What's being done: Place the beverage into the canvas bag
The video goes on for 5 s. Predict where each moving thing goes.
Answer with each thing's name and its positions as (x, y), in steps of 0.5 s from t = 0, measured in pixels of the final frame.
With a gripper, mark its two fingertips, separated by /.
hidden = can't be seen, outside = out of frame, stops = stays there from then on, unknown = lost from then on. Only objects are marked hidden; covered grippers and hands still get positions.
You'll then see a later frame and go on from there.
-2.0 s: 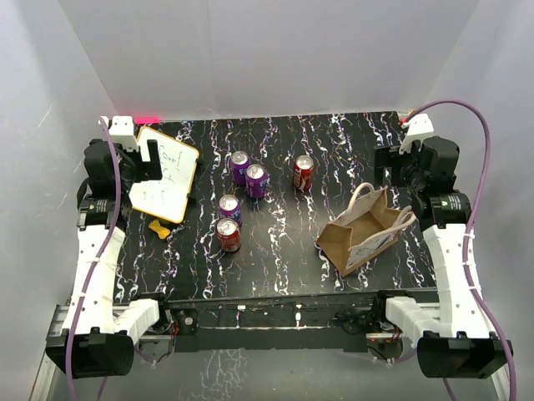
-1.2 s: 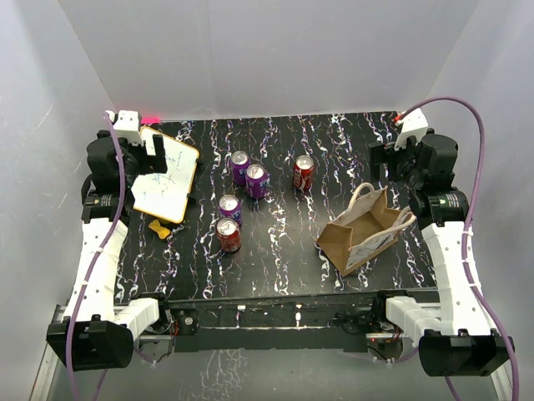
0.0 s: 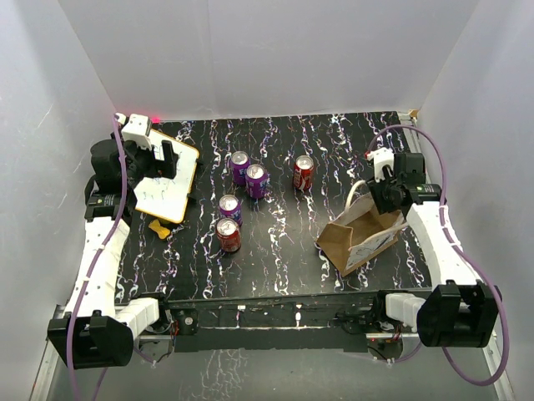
canvas bag: (364, 231) (341, 222) (334, 213) stops
red soda can: (303, 173) (303, 173) (303, 173) (303, 173) (303, 173) (301, 172) (299, 171) (299, 171) (299, 171) (304, 159) (333, 141)
robot's left gripper: (146, 148)/(177, 154) (156, 154)/(185, 163) (171, 169)/(196, 183) stops
robot's right gripper: (378, 205)/(388, 201) (342, 186)/(343, 184) (318, 178)/(326, 168) (327, 145)/(345, 132) (298, 157)/(319, 144) (292, 164)/(313, 153) (294, 155)/(316, 143) (288, 164)/(309, 151) (292, 173)/(307, 163) (297, 154)/(314, 143) (333, 145)/(355, 130)

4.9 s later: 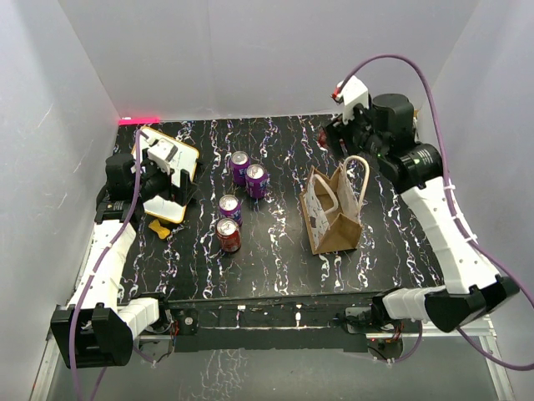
canvas bag: (330, 211) (330, 211) (330, 210) (330, 208) (330, 206) (330, 206) (331, 206) (332, 207) (333, 208) (326, 207) (317, 206)
red soda can: (332, 136) (341, 174) (335, 183) (329, 186) (325, 185) hidden hidden hidden hidden (317, 193) (310, 194)
robot's left gripper: (174, 171)/(198, 185) (175, 172)/(199, 186) (176, 174)/(200, 188) (177, 175)/(201, 189) (221, 177)/(237, 196) (301, 195)/(314, 209) (308, 207)/(328, 213) (311, 210)/(331, 214) (316, 212)/(328, 214) (311, 212)/(311, 212) (293, 213)/(293, 213)
robot's right gripper: (328, 138)/(350, 123) (339, 179)/(358, 167) (331, 181)/(350, 170) (325, 191)/(343, 181) (319, 186)/(336, 179) (316, 193)/(333, 187) (315, 192)/(332, 185) (314, 196)/(331, 189) (314, 198)/(331, 190) (312, 199)/(327, 191) (304, 196)/(320, 188)

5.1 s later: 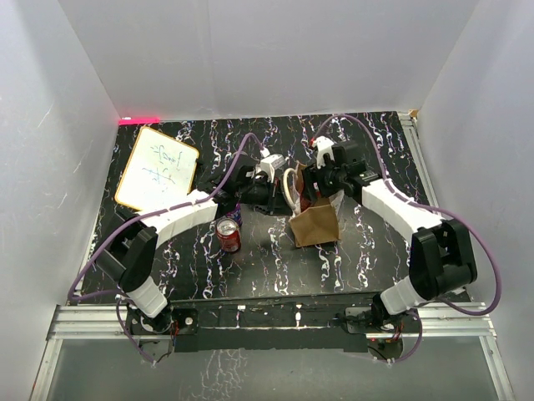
red soda can: (308, 195) (305, 191) (303, 191) stops
robot's left gripper: (292, 213)/(293, 213) (294, 214)/(294, 215) (294, 216)/(294, 216) (293, 215)/(294, 215) (293, 215)/(294, 215) (293, 215)/(294, 215) (291, 214)/(292, 214) (286, 210)/(297, 220) (250, 179)/(268, 195) (203, 171)/(228, 184) (207, 184)/(230, 192)
robot's right gripper: (303, 193)/(320, 185) (300, 187)/(318, 180) (300, 188)/(317, 182) (295, 184)/(312, 177) (291, 186)/(309, 178) (287, 185)/(306, 176) (293, 168)/(315, 157) (291, 159)/(311, 145) (282, 143)/(302, 127) (261, 159)/(277, 142) (260, 167)/(277, 150)

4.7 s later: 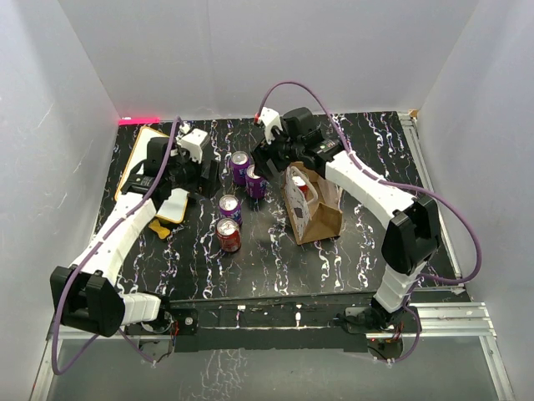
purple soda can: (230, 211) (230, 211) (230, 211) (230, 211) (230, 209) (232, 198) (262, 161) (302, 153) (314, 163) (320, 174) (319, 179)
robot's left gripper: (197, 175)/(222, 185) (214, 188)/(238, 198) (221, 196)/(243, 206) (223, 200)/(242, 208) (225, 203)/(241, 210) (226, 188)/(242, 197) (255, 136)/(270, 149) (296, 139)/(310, 149) (311, 146)/(324, 155) (317, 160)/(329, 170) (317, 166)/(328, 177)
robot's right gripper: (255, 171)/(271, 154) (277, 158)/(296, 139) (323, 146)/(346, 133) (329, 158)/(352, 146) (331, 166)/(354, 154) (333, 174)/(338, 171) (329, 177)/(331, 175) (330, 182)/(332, 182) (341, 178)/(343, 178) (347, 177)/(349, 177) (343, 179)/(345, 179)

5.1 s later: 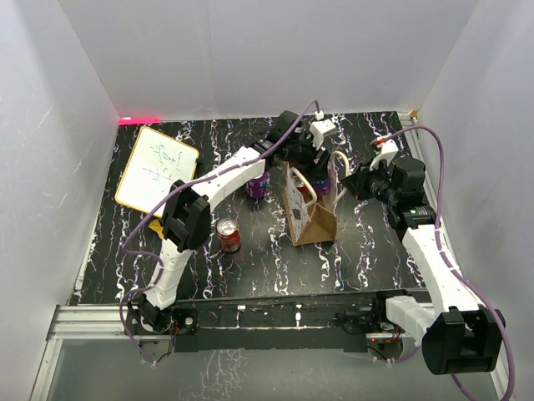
purple soda can: (319, 180) (319, 185) (318, 189) stops
robot's left gripper: (318, 166)/(328, 178) (319, 170)/(328, 184) (319, 174)/(327, 187) (318, 177)/(326, 190) (318, 178)/(326, 191) (316, 177)/(326, 195) (317, 179)/(325, 194) (317, 179)/(325, 193) (317, 181)/(325, 194) stops

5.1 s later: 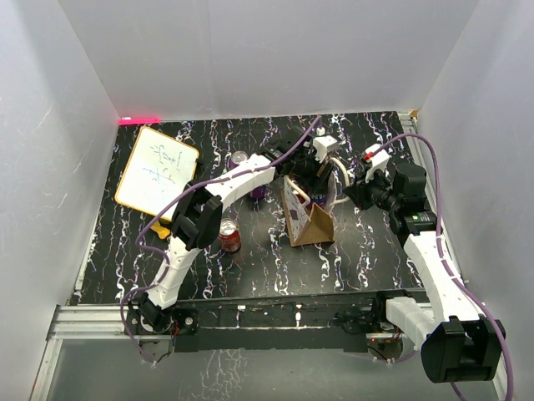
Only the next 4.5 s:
robot's left gripper: (313, 182)/(325, 192) (313, 182)/(325, 192) (311, 178)/(325, 192) (313, 173)/(328, 191) (315, 160)/(329, 181) (290, 139)/(307, 166) (223, 167)/(244, 188) (217, 209)/(234, 229) (219, 220)/(236, 239) (224, 224)/(236, 238)
robot's right gripper: (344, 189)/(346, 187) (343, 189)/(345, 188) (342, 190)/(344, 189) (341, 190)/(343, 189) (341, 188)/(343, 187) (337, 187)/(348, 180) (333, 192)/(352, 177) stops

